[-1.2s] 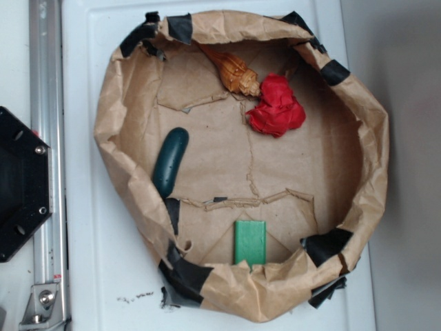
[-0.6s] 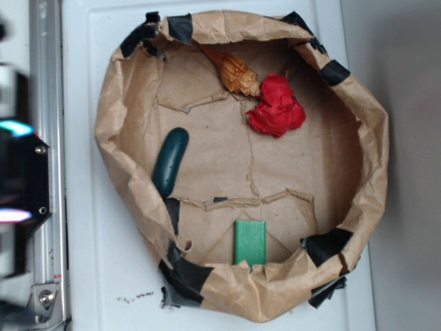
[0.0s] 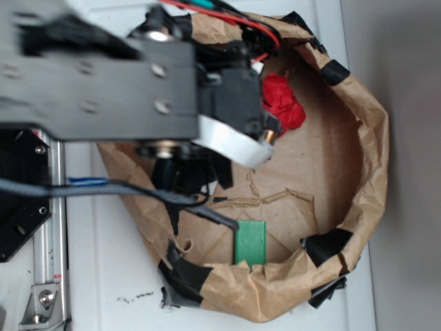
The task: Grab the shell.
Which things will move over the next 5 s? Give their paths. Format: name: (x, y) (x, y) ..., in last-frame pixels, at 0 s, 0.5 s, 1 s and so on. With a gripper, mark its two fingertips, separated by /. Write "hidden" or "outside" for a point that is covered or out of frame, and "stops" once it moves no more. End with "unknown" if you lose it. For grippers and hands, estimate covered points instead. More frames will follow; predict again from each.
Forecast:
orange spiral seashell: hidden (234, 72) (234, 72) (234, 72) (237, 76) (243, 83) (243, 84) (244, 84) (245, 84) hidden hidden
crumpled red paper: (276, 107) hidden (276, 107) (276, 107) (280, 109) (287, 113) stops
brown paper bag with black tape: (243, 161) (243, 161) (243, 157) (244, 156) (243, 156) (243, 157) (242, 155) (241, 153) stops
black robot gripper: (201, 181)/(233, 61) (230, 164)/(260, 74) (193, 123)/(222, 38) (187, 118)/(216, 32) (189, 116)/(218, 33) (203, 116)/(234, 39) (208, 110)/(239, 36) (212, 109)/(244, 35) (223, 112)/(253, 40) (228, 114)/(257, 46) (229, 113)/(258, 47)

